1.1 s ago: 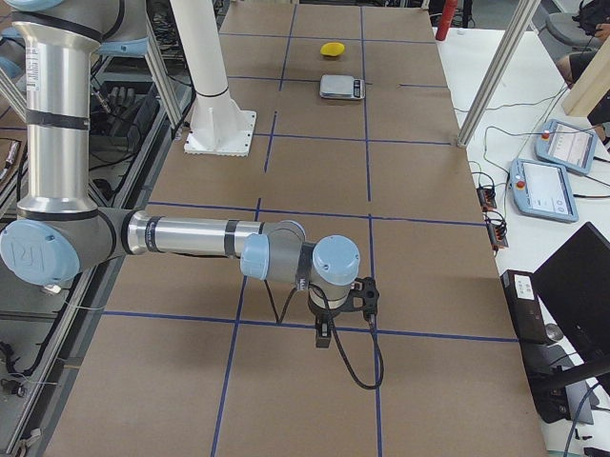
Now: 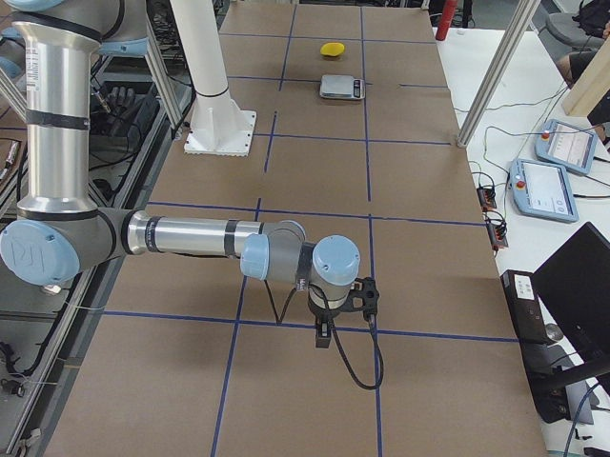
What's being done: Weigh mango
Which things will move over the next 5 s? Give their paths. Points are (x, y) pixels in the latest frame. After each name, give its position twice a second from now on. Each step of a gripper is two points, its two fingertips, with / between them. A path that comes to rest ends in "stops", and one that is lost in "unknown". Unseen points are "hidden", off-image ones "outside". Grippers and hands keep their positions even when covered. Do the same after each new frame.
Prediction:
yellow mango: (333, 49) (333, 49) (333, 49) (333, 49) (333, 49) (333, 49) (335, 39) (338, 28) (344, 45) (342, 66) (339, 76)
robot's left gripper: outside/(347, 6) (344, 24)/(344, 32) (339, 42)/(339, 49) (335, 48)/(334, 56) (332, 51)/(331, 59) (331, 53)/(330, 59) (327, 43)/(326, 48) (344, 28)/(344, 34) (344, 52)/(345, 58) (339, 76)/(340, 82) (336, 82)/(336, 89)

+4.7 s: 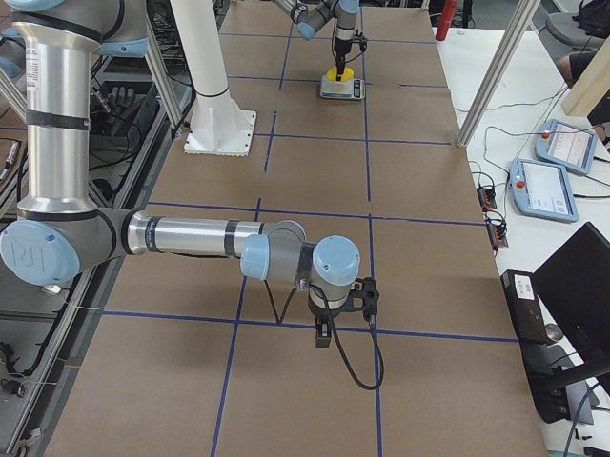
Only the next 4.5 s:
robot's left gripper: (337, 80)/(337, 86) (336, 80)/(336, 89) (347, 64)/(347, 72) (364, 21)/(360, 30) outside/(351, 7) outside/(348, 3) stops

